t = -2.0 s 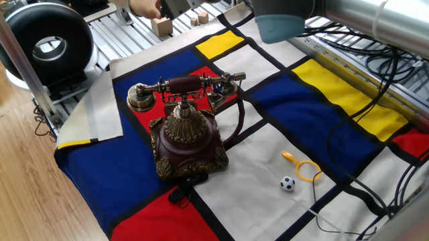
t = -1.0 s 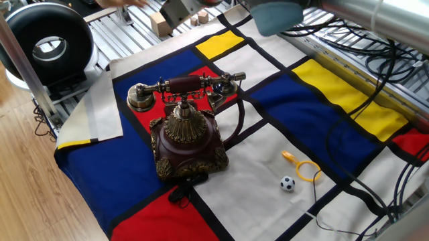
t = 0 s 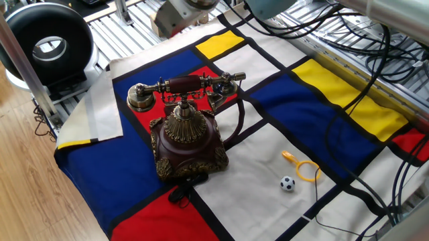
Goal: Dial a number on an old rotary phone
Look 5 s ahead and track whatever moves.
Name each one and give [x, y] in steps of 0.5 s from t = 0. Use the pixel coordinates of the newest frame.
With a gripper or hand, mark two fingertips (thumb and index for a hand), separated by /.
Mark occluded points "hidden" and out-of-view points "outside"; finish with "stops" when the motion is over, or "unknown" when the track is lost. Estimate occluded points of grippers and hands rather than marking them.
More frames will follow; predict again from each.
human hand: outside outside outside outside outside [160, 32]/[169, 32] [162, 35]/[172, 33] [162, 34]/[172, 33] [162, 33]/[173, 33] [170, 36]/[178, 33] [171, 35]/[179, 34]
gripper: [169, 33]/[186, 23] [168, 28]/[186, 19] [174, 36]/[191, 26] [171, 20]/[185, 6] [165, 17]/[177, 2] [169, 22]/[180, 7] [172, 25]/[182, 8] stops

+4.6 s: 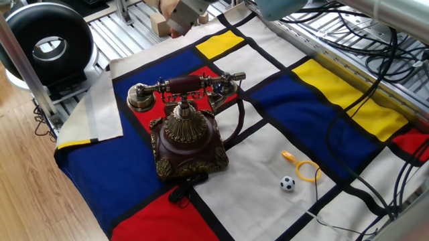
human hand: [172, 36]/[179, 33] [171, 35]/[179, 34] [170, 34]/[180, 34] [167, 24]/[184, 32] [168, 11]/[181, 15] outside outside outside outside outside outside
gripper: [174, 24]/[184, 8] [173, 23]/[184, 8] [173, 24]/[184, 8] [174, 21]/[185, 6] [179, 32]/[189, 17] [191, 41]/[200, 26] [205, 41]/[211, 25] [213, 48]/[219, 32] [220, 53]/[226, 38] [217, 47]/[221, 33] [199, 45]/[203, 33]

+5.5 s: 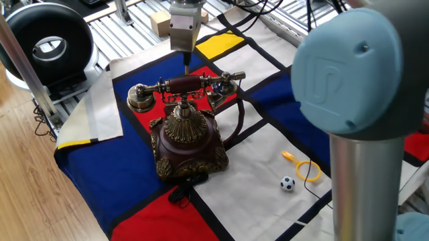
gripper: [185, 67]/[189, 58] [189, 77]/[192, 69] [192, 75]/[194, 67] [187, 75]/[189, 68] [188, 73]/[189, 68] [182, 75]/[182, 70] [177, 83]/[178, 78] [178, 84]/[179, 78] [178, 80]/[180, 75] [176, 85]/[177, 80] [178, 91]/[179, 86]

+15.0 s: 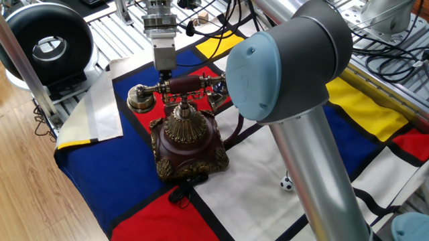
gripper: [167, 95]/[166, 91] [168, 94]/[167, 91] [168, 96]/[167, 92] [169, 96]/[168, 92] [165, 98]/[165, 94] [159, 90]/[161, 87] [161, 84]/[165, 81] [173, 84]/[179, 80] [178, 92]/[184, 86] stops

